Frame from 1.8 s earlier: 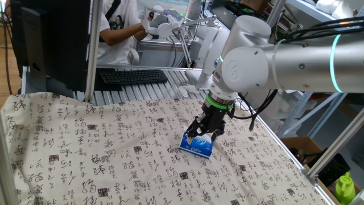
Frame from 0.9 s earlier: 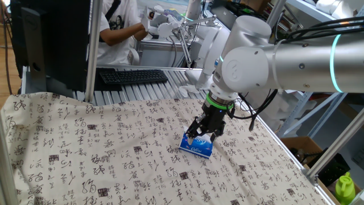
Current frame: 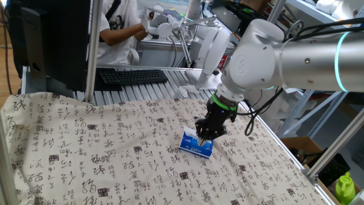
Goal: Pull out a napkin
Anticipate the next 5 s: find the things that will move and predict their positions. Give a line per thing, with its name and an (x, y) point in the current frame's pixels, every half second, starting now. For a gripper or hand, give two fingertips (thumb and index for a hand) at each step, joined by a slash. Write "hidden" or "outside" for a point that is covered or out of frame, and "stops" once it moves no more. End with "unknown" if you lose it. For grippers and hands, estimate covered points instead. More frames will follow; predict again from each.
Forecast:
gripper: (198, 144)/(200, 145) (198, 144)/(198, 144) (197, 139)/(197, 139) (196, 131)/(196, 131) (197, 128)/(197, 128) (195, 124)/(195, 124) (193, 122)/(193, 122) (192, 120)/(192, 120) (191, 119)/(191, 119) (189, 118)/(189, 118) (188, 118)/(188, 118)

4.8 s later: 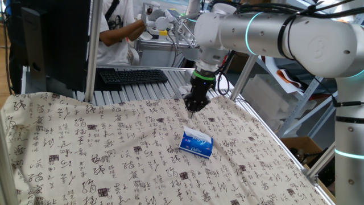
human hand on the left: (147, 15)/(152, 12) (146, 16)/(151, 13) (143, 18)/(148, 15) (143, 19)/(148, 16) (143, 19)/(148, 17) (142, 20)/(147, 17) (142, 21)/(147, 18) (142, 22)/(147, 19) stops
gripper: (189, 118)/(189, 118) (186, 118)/(186, 118) (184, 119)/(184, 119) (182, 120)/(182, 120) (181, 120)/(181, 120) (178, 121)/(183, 120) (173, 122)/(187, 119) (173, 122)/(189, 119) (175, 123)/(188, 120) (176, 123)/(188, 120) (178, 124)/(187, 121)

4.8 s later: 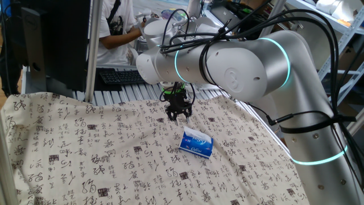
gripper: (178, 124)/(187, 121) (178, 124)/(187, 121) (178, 124)/(187, 121) (178, 124)/(187, 121) (178, 124)/(187, 121) (186, 125)/(190, 124) stops

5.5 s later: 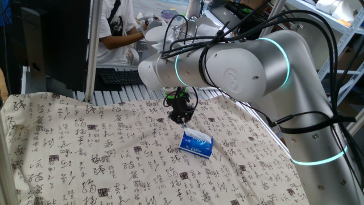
human hand on the left: (145, 25)/(150, 23) (145, 25)/(150, 23) (145, 25)/(150, 23) outside outside outside outside outside outside (150, 5)/(156, 2) (151, 5)/(156, 2)
gripper: (185, 127)/(187, 126) (186, 126)/(186, 126) (185, 125)/(185, 125) (188, 122)/(188, 122) (189, 117)/(189, 117) (189, 115)/(189, 115) (190, 113)/(190, 113) (190, 111)/(190, 111) (192, 109)/(192, 109) (195, 108)/(195, 108) (199, 110)/(199, 110)

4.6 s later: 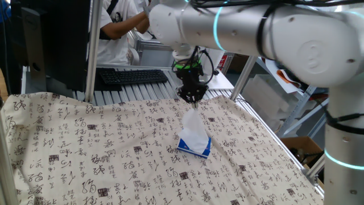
white paper napkin: (194, 132) (195, 133) (195, 136) (193, 141) (185, 154) (182, 157) (177, 162) (173, 166) (171, 169) stops
human hand on the left: (150, 5)/(156, 2) (151, 5)/(156, 2) (152, 6)/(157, 3) (149, 9)/(155, 6) (146, 12)/(151, 10) (143, 15)/(149, 12) (139, 20)/(145, 17) (135, 23)/(141, 21) (133, 26)/(138, 24) (131, 28)/(137, 26) (131, 29)/(137, 27)
gripper: (197, 109)/(197, 109) (200, 110)/(200, 110) (202, 116)/(202, 116) (199, 126)/(199, 126) (195, 133)/(195, 133) (190, 135)/(190, 135) (184, 141)/(184, 141) (178, 145)/(178, 145) (172, 148)/(172, 148) (170, 151)/(170, 151) (168, 152)/(171, 153)

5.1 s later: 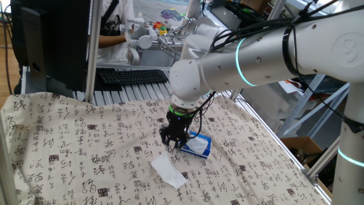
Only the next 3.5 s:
human hand on the left: (131, 29)/(136, 27) (131, 28)/(136, 26) (131, 24)/(137, 22) (136, 20)/(142, 18) (140, 16)/(146, 14) (148, 15)/(154, 13) (152, 15)/(157, 13) (147, 69)/(149, 72)
gripper: (167, 152)/(171, 153) (164, 150)/(173, 153) (163, 143)/(172, 146) (168, 138)/(177, 141) (180, 134)/(185, 135) (190, 131)/(191, 131) (197, 128)/(197, 128) (198, 127)/(198, 127)

